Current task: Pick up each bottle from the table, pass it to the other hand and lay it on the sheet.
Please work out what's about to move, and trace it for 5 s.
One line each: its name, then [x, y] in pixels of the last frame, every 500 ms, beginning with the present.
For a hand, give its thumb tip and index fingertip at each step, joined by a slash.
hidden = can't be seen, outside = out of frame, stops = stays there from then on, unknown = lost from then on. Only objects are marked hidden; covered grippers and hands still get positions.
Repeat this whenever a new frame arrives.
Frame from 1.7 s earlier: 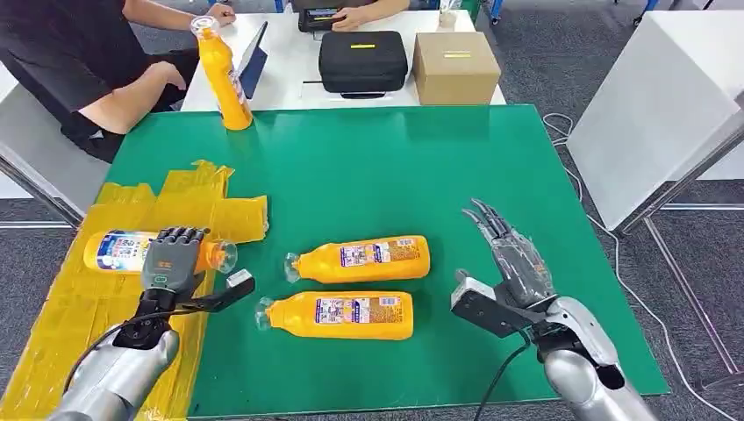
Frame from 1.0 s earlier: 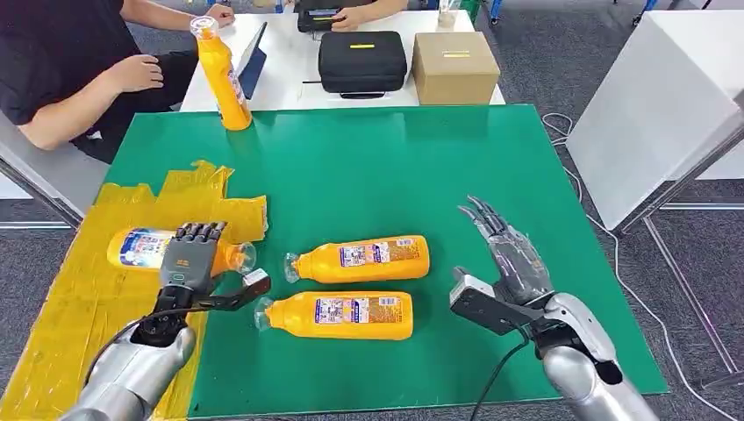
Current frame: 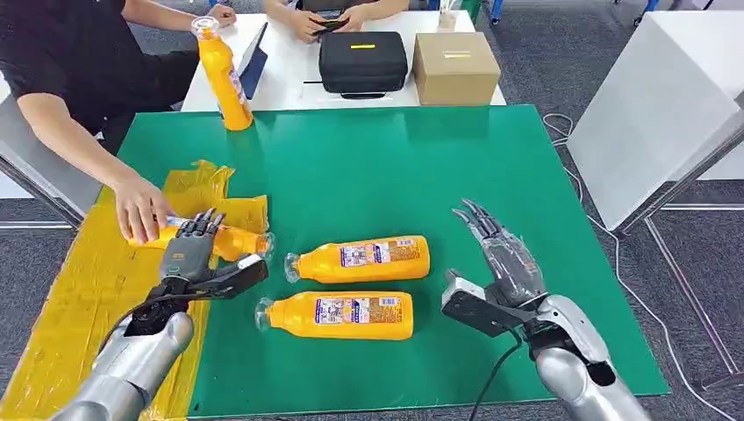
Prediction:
orange juice bottle: [198, 236] [188, 173] [201, 122] [208, 102] stops
left robot hand: [236, 269]/[223, 214] [93, 242]/[117, 170] [69, 200]/[95, 137] [66, 170]/[91, 115] [54, 160]/[78, 110] [37, 162]/[60, 110] [21, 164]/[43, 110] [5, 162]/[31, 109] [0, 164]/[20, 109] [0, 161]/[17, 106] [0, 157]/[16, 101]
right robot hand: [449, 273]/[452, 210] [395, 278]/[400, 210] [355, 292]/[361, 229] [329, 306]/[342, 245] [323, 318]/[340, 255] [330, 327]/[346, 268] [338, 335]/[351, 281] [341, 337]/[354, 286] [345, 336]/[355, 285] [350, 332]/[358, 284] [356, 328]/[361, 283]
human hand (person in black shirt) on the left: [172, 212]/[164, 227] [159, 167]/[156, 191] [188, 136]/[196, 155] [157, 51]/[157, 56] outside outside outside outside outside outside outside
human hand (person with controller) on the left: [323, 19]/[320, 34] [322, 22]/[319, 36] [322, 22]/[319, 36] [322, 21]/[318, 35] [321, 21]/[317, 35] [320, 23]/[317, 36] [319, 24]/[317, 37] [318, 23]/[316, 37] [319, 22]/[314, 37] [317, 25]/[312, 40] [313, 30]/[309, 43]

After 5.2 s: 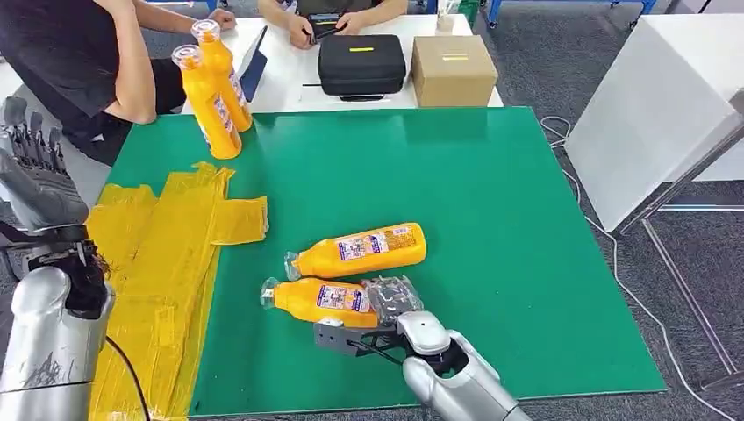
orange juice bottle: [337, 304] [322, 274] [304, 190] [292, 148] [267, 135] [232, 128] [210, 131] [184, 166] [157, 184] [148, 185] [151, 191]
left robot hand: [0, 155]/[15, 99] [0, 169]/[18, 111] [13, 173]/[44, 114] [56, 141]/[109, 93] [117, 131]/[151, 83] [176, 147]/[162, 94] [197, 158]/[156, 110] [193, 175]/[151, 124] [196, 190]/[162, 134] [197, 192]/[173, 144] [198, 194]/[179, 153]
right robot hand: [358, 326]/[363, 283] [355, 299]/[351, 255] [350, 232]/[342, 172] [345, 202]/[337, 136] [323, 191]/[313, 130] [290, 185]/[280, 123] [270, 187]/[261, 125] [245, 214]/[236, 151] [226, 227]/[215, 162] [222, 228]/[203, 161] [224, 233]/[199, 163]
human hand (person with controller) on the left: [312, 31]/[308, 44] [312, 28]/[308, 42] [312, 25]/[307, 39] [312, 24]/[307, 38] [313, 24]/[309, 38] [316, 22]/[311, 36] [314, 17]/[309, 31] [314, 15]/[311, 28] [315, 14]/[315, 27] stops
human hand (person with controller) on the right: [338, 24]/[339, 36] [339, 22]/[341, 35] [338, 20]/[342, 31] [337, 20]/[341, 31] [336, 19]/[336, 30] [335, 17]/[332, 28] [336, 15]/[331, 27] [335, 13]/[335, 27] stops

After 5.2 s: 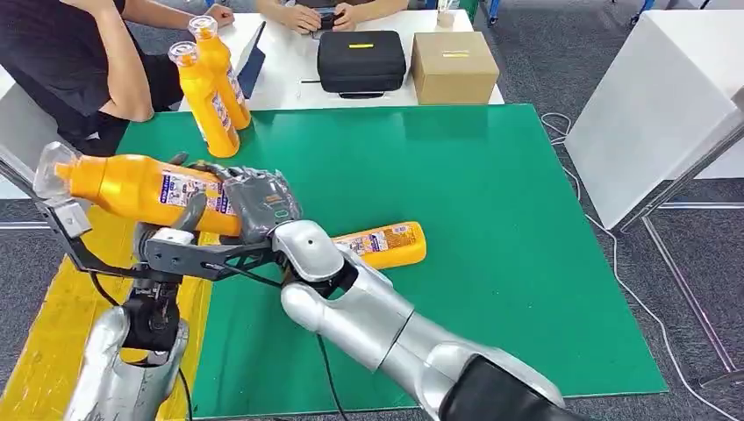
orange juice bottle: [153, 193] [174, 193] [184, 190] [178, 183] [152, 187] [127, 161] [110, 130] [146, 172] [153, 219] [139, 253] [132, 268]
left robot hand: [200, 195]/[181, 155] [197, 189]/[178, 147] [193, 183]/[175, 140] [189, 177]/[171, 133] [157, 177]/[138, 141] [147, 157]/[117, 122] [148, 157]/[97, 90] [182, 198]/[172, 139] [190, 242]/[196, 189] [177, 274]/[182, 222] [171, 288]/[175, 237]
right robot hand: [227, 235]/[200, 164] [227, 247]/[226, 175] [231, 255]/[248, 183] [240, 246]/[262, 183] [262, 211]/[286, 147] [303, 184]/[329, 119] [345, 182]/[375, 118] [349, 183]/[378, 118] [343, 184]/[368, 117] [323, 183]/[341, 113] [303, 187]/[319, 114]

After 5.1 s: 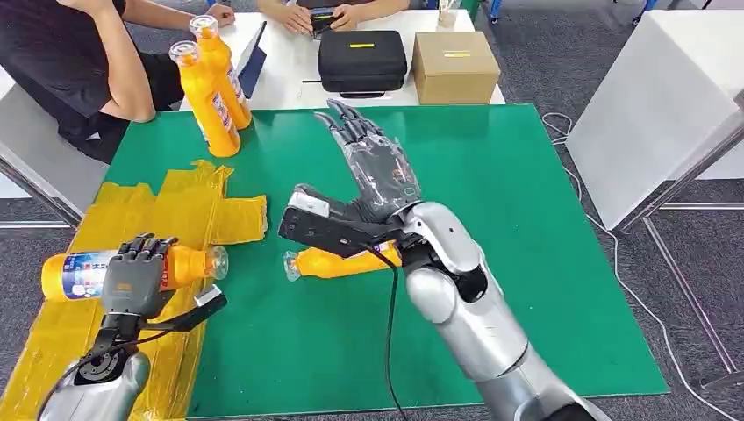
orange juice bottle: [131, 271] [153, 278] [168, 271] [192, 244] [205, 220] stops
left robot hand: [170, 291]/[174, 240] [189, 298]/[194, 247] [201, 296]/[204, 242] [217, 290]/[210, 230] [222, 291]/[208, 228] [117, 259]/[132, 192] [62, 222]/[75, 174] [44, 215]/[56, 169] [29, 214]/[40, 167] [18, 217]/[29, 170] [12, 218]/[24, 174]
right robot hand: [300, 188]/[315, 114] [280, 188]/[293, 112] [279, 191]/[292, 116] [284, 193]/[297, 119] [295, 202]/[309, 130] [329, 223]/[341, 161] [353, 242]/[368, 191] [353, 261]/[362, 212] [347, 265]/[352, 221] [354, 267]/[359, 225] [359, 270]/[359, 229]
human hand (person in black shirt) on the left: outside outside outside outside outside outside outside outside outside [147, 30]/[158, 34] [123, 142]/[126, 155]

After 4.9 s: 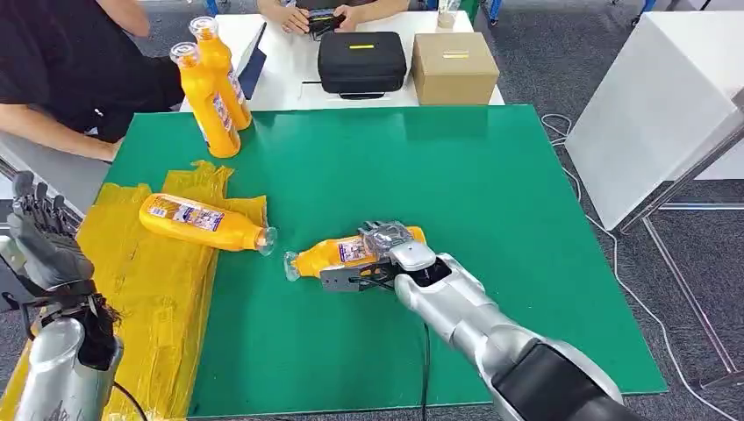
orange juice bottle: [206, 223] [206, 223] [206, 223] [206, 223] [206, 223] [206, 223] [206, 223] [183, 181] [145, 110] [171, 77] [173, 79]
orange juice bottle: [357, 255] [357, 255] [357, 255] [357, 255] [357, 255] [344, 225] [331, 196] [309, 172] [281, 153] [285, 137] [283, 132]
left robot hand: [13, 217]/[24, 173] [10, 221]/[22, 176] [11, 223]/[23, 178] [12, 225]/[24, 180] [13, 227]/[24, 183] [7, 237]/[28, 186] [2, 248]/[31, 190] [48, 230]/[69, 172] [128, 193]/[130, 138] [232, 180]/[206, 122] [257, 176]/[217, 120]
right robot hand: [358, 270]/[359, 229] [360, 270]/[359, 229] [367, 268]/[366, 228] [373, 266]/[372, 226] [379, 264]/[379, 224] [375, 239]/[372, 199] [371, 215]/[365, 174] [358, 199]/[350, 154] [338, 190]/[329, 137] [343, 186]/[334, 134] [344, 184]/[334, 133]
human hand (person in black shirt) on the left: [123, 142]/[126, 155] outside outside outside outside outside [156, 152]/[159, 167] [154, 139]/[160, 154] [152, 116]/[161, 131] [177, 102]/[192, 115] [178, 104]/[193, 118]

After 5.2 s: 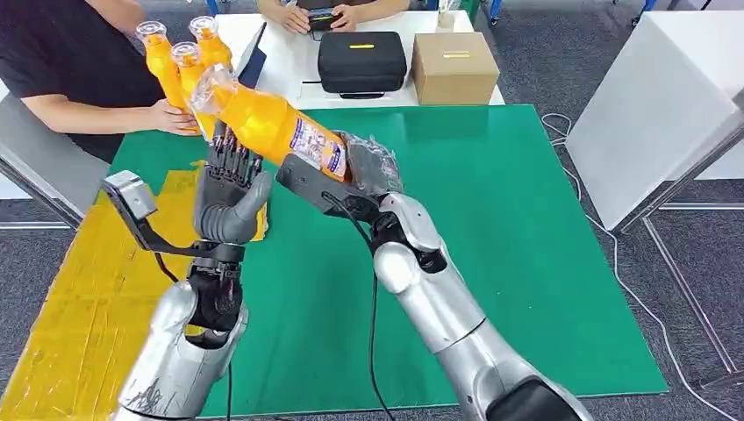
orange juice bottle: [282, 130] [270, 148] [257, 166] [242, 181] [219, 185] [195, 190] [175, 193] [162, 190] [148, 184] [154, 166] [205, 180]
left robot hand: [266, 174]/[221, 119] [266, 177]/[224, 120] [266, 179]/[228, 122] [261, 181]/[226, 125] [235, 180]/[202, 131] [209, 179]/[179, 138] [186, 177]/[157, 143] [180, 175]/[143, 141] [180, 173]/[132, 139] [201, 171]/[139, 138] [242, 200]/[232, 143]
right robot hand: [344, 184]/[335, 133] [334, 200]/[324, 145] [324, 217]/[314, 157] [312, 232]/[303, 167] [288, 238]/[287, 170] [265, 245]/[272, 173] [247, 251]/[259, 177] [269, 244]/[284, 169] [305, 227]/[330, 147] [343, 221]/[375, 138] [356, 224]/[386, 143]

